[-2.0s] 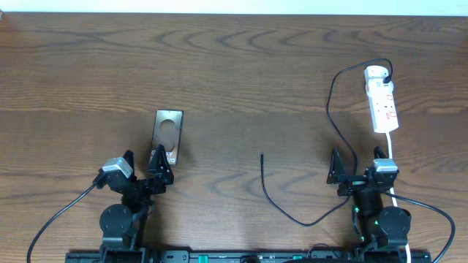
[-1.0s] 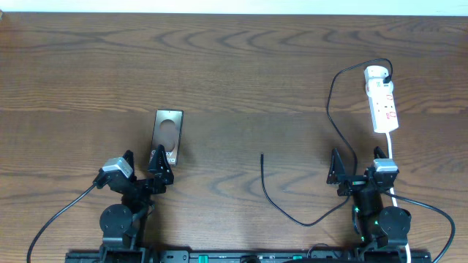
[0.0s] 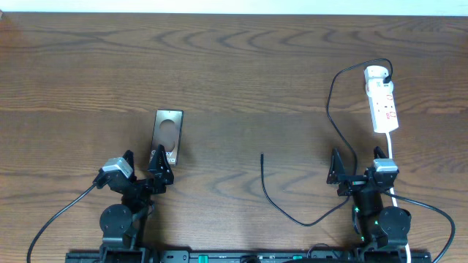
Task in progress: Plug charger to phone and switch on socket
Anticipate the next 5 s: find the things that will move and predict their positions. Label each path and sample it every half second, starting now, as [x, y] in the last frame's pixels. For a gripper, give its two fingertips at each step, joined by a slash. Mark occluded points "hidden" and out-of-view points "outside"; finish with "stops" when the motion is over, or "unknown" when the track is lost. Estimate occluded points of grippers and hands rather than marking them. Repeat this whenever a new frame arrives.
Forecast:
robot's left gripper: [132, 152]/[162, 149] [116, 136]/[153, 134] [132, 67]/[172, 65] [153, 88]/[185, 85] [151, 106]/[183, 104] [148, 119]/[179, 119] [154, 127]/[184, 128] [154, 131]/[184, 132] [154, 133]/[184, 134] [155, 137]/[185, 138] [155, 137]/[185, 138]

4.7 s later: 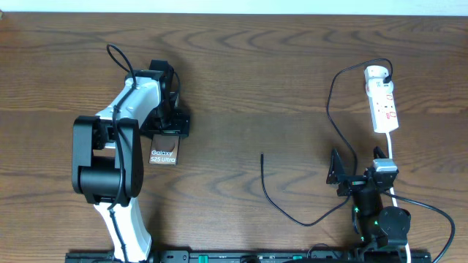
Galaxy smartphone: [166, 137] [166, 137] [166, 137] [166, 137] [167, 137] [167, 137] [167, 137] [167, 136] [172, 125] [179, 95] [176, 77]
robot's left gripper: [155, 137]/[185, 138] [155, 137]/[185, 138] [155, 136]/[185, 139] [155, 136]/[184, 139] [157, 136]/[182, 139] [158, 136]/[181, 139] [158, 136]/[181, 139] [158, 134]/[182, 137] [164, 123]/[187, 125] [172, 89]/[195, 80] [179, 90]/[181, 60]

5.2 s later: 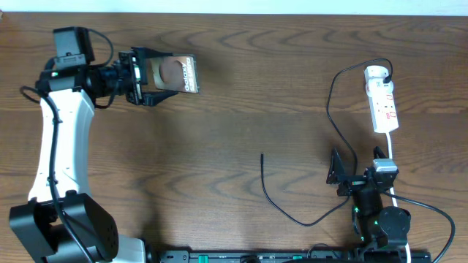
Galaxy smartphone: [172, 73] [174, 69] [166, 89] [158, 109] [152, 125] [152, 122] [153, 121] [156, 120] [163, 118] [170, 115] [172, 115]
robot's left gripper: [177, 88]/[173, 55] [178, 86]/[171, 51] [176, 86]/[169, 53] [153, 128]/[155, 99] [142, 137]/[149, 110] [143, 136]/[150, 108] [145, 133]/[151, 106] [149, 133]/[155, 105] [160, 132]/[163, 103] [169, 131]/[168, 102] [170, 131]/[168, 103]
robot's right gripper: [335, 149]/[373, 148] [335, 149]/[373, 148] [335, 149]/[373, 148] [335, 149]/[373, 148] [335, 149]/[373, 148] [335, 145]/[376, 138] [310, 100]/[345, 83] [269, 65]/[269, 65] [221, 89]/[226, 92] [193, 99]/[204, 101] [187, 100]/[199, 105]

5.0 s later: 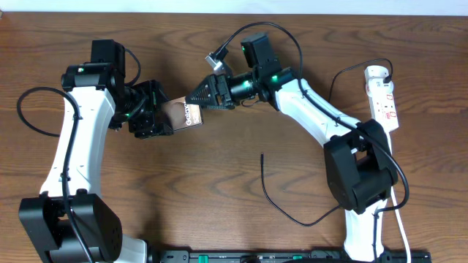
Galaxy smartphone: [172, 115] [172, 115] [171, 118] [170, 120] [170, 121] [170, 121] [170, 121] [170, 121] [171, 122] [171, 124] [172, 127]
robot's left gripper: [170, 131]/[168, 103] [171, 131]/[168, 103] [171, 133]/[167, 106] [172, 133]/[167, 106] [172, 133]/[167, 106] [172, 134]/[167, 107] [172, 134]/[168, 107] [172, 134]/[168, 107] [172, 134]/[168, 107] [168, 119]/[168, 117] [172, 131]/[169, 100]
robot's right gripper: [187, 100]/[199, 105] [176, 109]/[189, 112] [171, 113]/[183, 115] [170, 115]/[180, 117] [170, 117]/[177, 118] [170, 117]/[176, 119] [170, 117]/[176, 118] [171, 117]/[175, 118] [171, 118]/[173, 119] stops

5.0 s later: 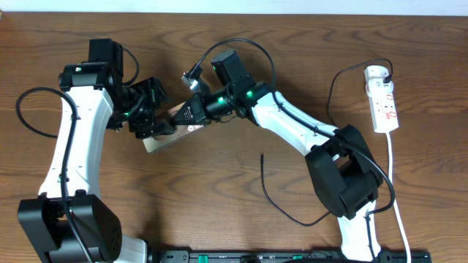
Galaxy smartphone: [172, 127] [196, 99] [216, 66] [188, 53] [186, 51] [177, 56] [175, 55] [173, 54] [173, 53] [173, 53] [168, 56]
robot's left gripper: [172, 131]/[169, 100] [169, 121]/[173, 86] [167, 86]/[177, 56] [177, 66]/[185, 35] [171, 61]/[176, 29] [173, 59]/[173, 31] [173, 55]/[173, 35] [173, 50]/[173, 45] [172, 49]/[172, 45] [171, 49]/[171, 45] [169, 48]/[169, 47]
robot's right gripper: [173, 121]/[174, 121] [200, 94]/[200, 94] [221, 61]/[221, 61] [189, 50]/[189, 51] [187, 50]/[187, 50] [179, 54]/[179, 54] [177, 54]/[177, 55] [177, 52]/[177, 52] [175, 52]/[176, 52] [175, 52]/[175, 54] [167, 53]/[170, 66]

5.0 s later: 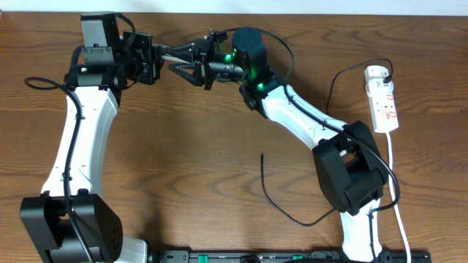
Galaxy smartphone: [168, 56] [163, 59] [146, 60] [142, 65] [164, 74] [186, 82] [195, 85] stops
robot's left gripper: [169, 48]/[169, 47] [168, 48]/[168, 47] [142, 57]/[142, 56] [132, 45]/[132, 44] [153, 48]/[153, 48] [197, 71]/[197, 70] [201, 80]/[201, 79] stops
robot's right gripper: [167, 53]/[170, 66] [165, 44]/[172, 76] [197, 27]/[201, 55] [225, 44]/[234, 62] [253, 78]/[281, 87] [265, 102]/[300, 101] [252, 144]/[283, 136] [253, 168]/[278, 163] [257, 165]/[274, 163] [254, 170]/[265, 169] [254, 166]/[264, 165]

